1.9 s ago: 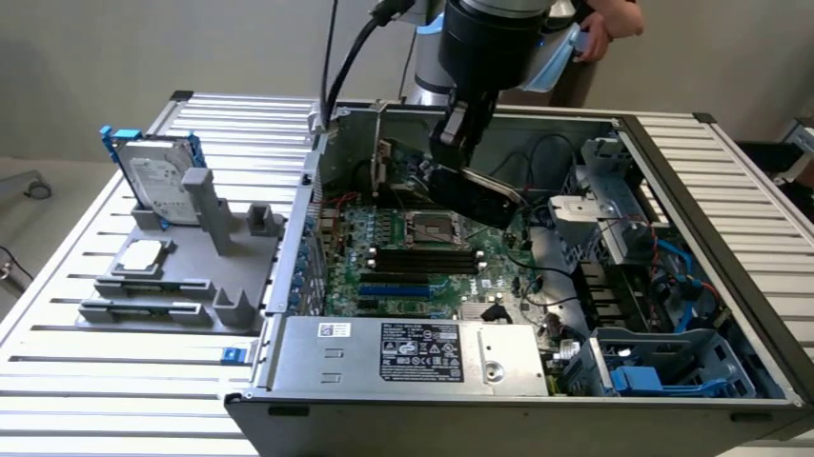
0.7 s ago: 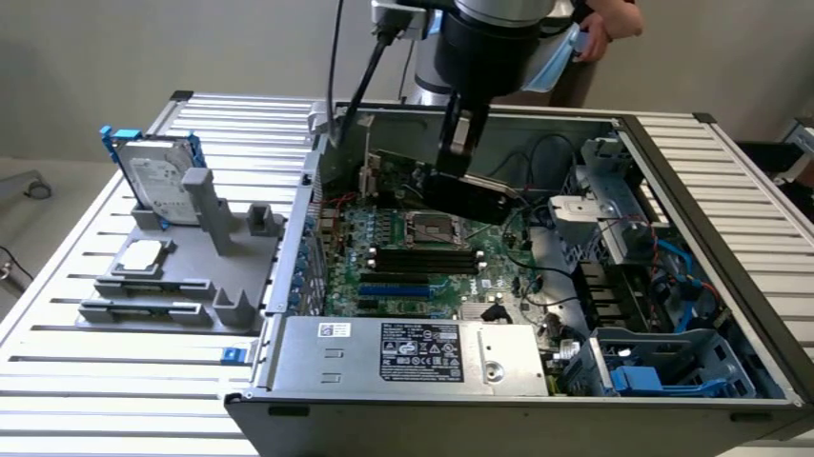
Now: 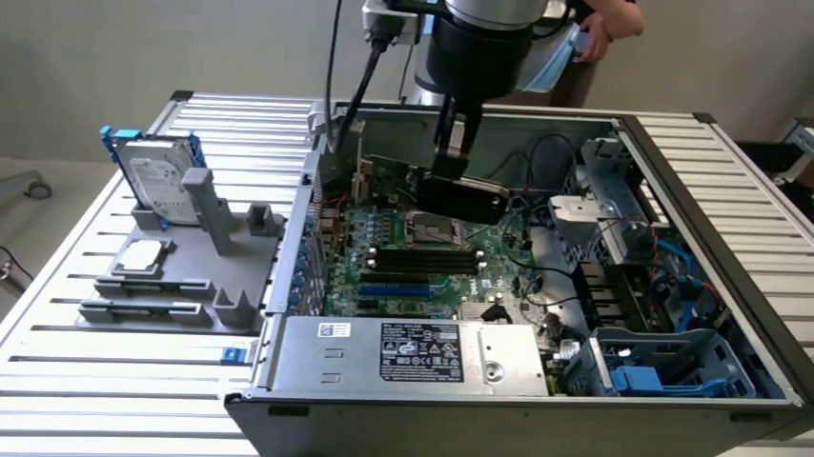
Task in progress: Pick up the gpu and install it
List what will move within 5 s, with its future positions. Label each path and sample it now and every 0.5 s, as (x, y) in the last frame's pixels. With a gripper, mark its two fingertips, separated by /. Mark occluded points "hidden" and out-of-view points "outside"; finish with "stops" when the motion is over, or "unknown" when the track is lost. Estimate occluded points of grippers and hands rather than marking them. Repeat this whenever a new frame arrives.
black graphics card: (434, 190) (432, 197) (430, 203) (428, 209) (426, 215) (424, 220) (421, 226) (418, 231) (416, 237) stops
gripper: (442, 177)/(440, 188) (441, 182)/(439, 193) (440, 188)/(439, 200) (438, 195)/(438, 207) (436, 201)/(437, 213) (431, 208)/(431, 220) (427, 213)/(427, 225) (424, 217)/(425, 230) (422, 221)/(423, 234) (421, 225)/(422, 237) (418, 227)/(419, 240)

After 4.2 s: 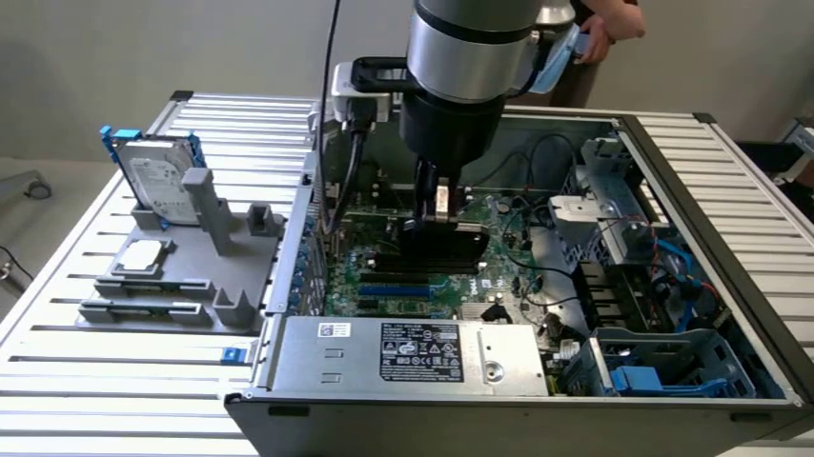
gripper: (422, 223)/(422, 235) (420, 226)/(421, 238) (414, 228)/(415, 241) (411, 230)/(412, 243) (411, 230)/(412, 243) (411, 230)/(412, 243) (411, 230)/(412, 243) (411, 231)/(412, 243) (411, 232)/(412, 245) (409, 235)/(410, 247) (407, 237)/(407, 250)

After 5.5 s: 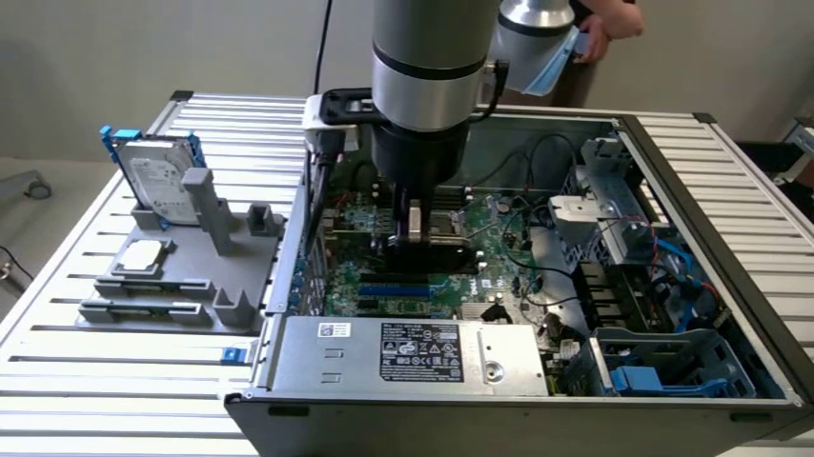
black graphics card: (402, 250) (400, 252) (399, 255) (397, 257) (396, 259) (395, 261) stops
gripper: (405, 238)/(406, 250) (404, 240)/(405, 253) (403, 243)/(404, 255) (402, 246)/(403, 258) (401, 248)/(402, 261) (401, 250)/(401, 263) stops

